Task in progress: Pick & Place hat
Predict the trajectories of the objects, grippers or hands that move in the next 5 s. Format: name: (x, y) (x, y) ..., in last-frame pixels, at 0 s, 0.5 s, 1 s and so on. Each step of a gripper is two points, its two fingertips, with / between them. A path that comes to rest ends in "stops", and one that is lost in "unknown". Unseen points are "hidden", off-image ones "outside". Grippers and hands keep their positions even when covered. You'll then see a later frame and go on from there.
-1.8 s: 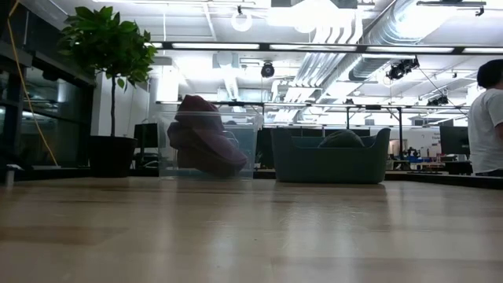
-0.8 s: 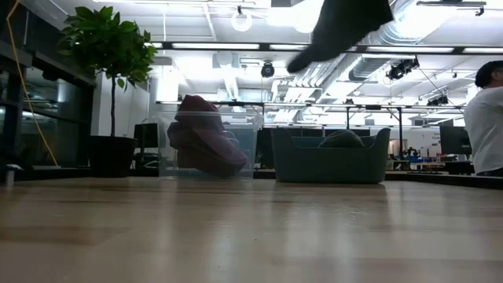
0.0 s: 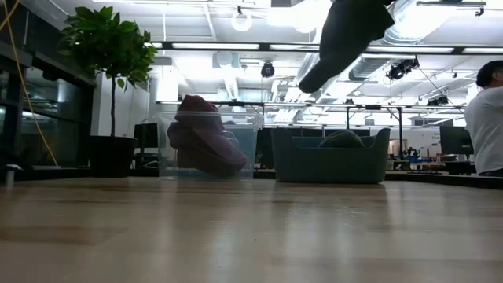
dark gray cap: (346, 35) (346, 35) (344, 42) (331, 57) (318, 85) (314, 110) (314, 123) (313, 127) (319, 133) (326, 138) (334, 142)
robot's right gripper: outside/(336, 1) (336, 0)/(336, 1) (334, 8)/(334, 9) (320, 24)/(320, 25) (306, 53)/(306, 54) (301, 72)/(302, 73) (297, 90)/(298, 90) (297, 90)/(297, 91) (295, 112)/(295, 112) (320, 120)/(321, 121) (342, 131)/(343, 131)

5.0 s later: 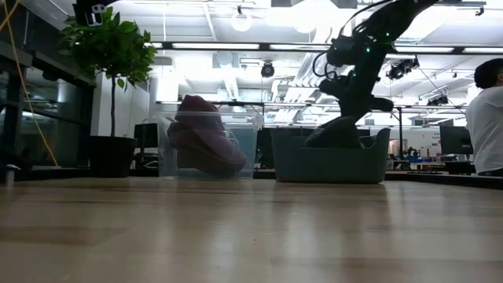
robot's right gripper: (342, 131)/(343, 131) (336, 127)/(336, 127) (332, 127)/(332, 127) (331, 126)/(336, 128) (339, 111)/(353, 120) (346, 72)/(349, 76) (345, 79)/(345, 79) (346, 116)/(346, 116) (352, 130)/(352, 130) (358, 146)/(358, 146) (350, 140)/(350, 140)

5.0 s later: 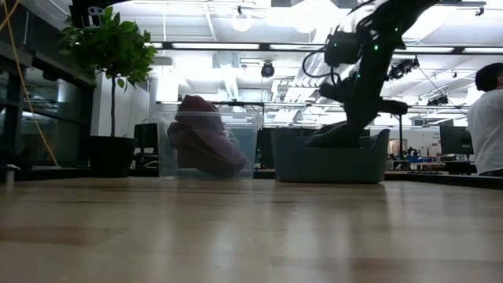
robot's left gripper: outside outside outside outside outside (137, 10)/outside (139, 1)/outside (144, 8)/outside (127, 29)/outside (127, 55)/(106, 4) (130, 62)/(112, 14)
robot's right gripper: (350, 140)/(350, 140) (364, 134)/(364, 134) (291, 77)/(291, 77) (284, 69)/(284, 69) (319, 39)/(320, 41) (360, 10)/(360, 12) outside outside outside (397, 17)/(397, 18) (396, 23)/(395, 25)

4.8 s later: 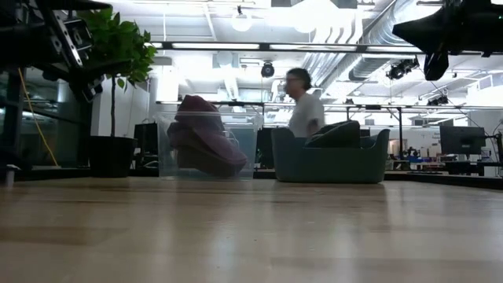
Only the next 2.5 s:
robot's left gripper: (129, 61)/(111, 12) (129, 69)/(113, 21) (129, 74)/(114, 27) stops
robot's right gripper: (395, 26)/(394, 27) (391, 32)/(390, 33) (387, 40)/(387, 41) stops

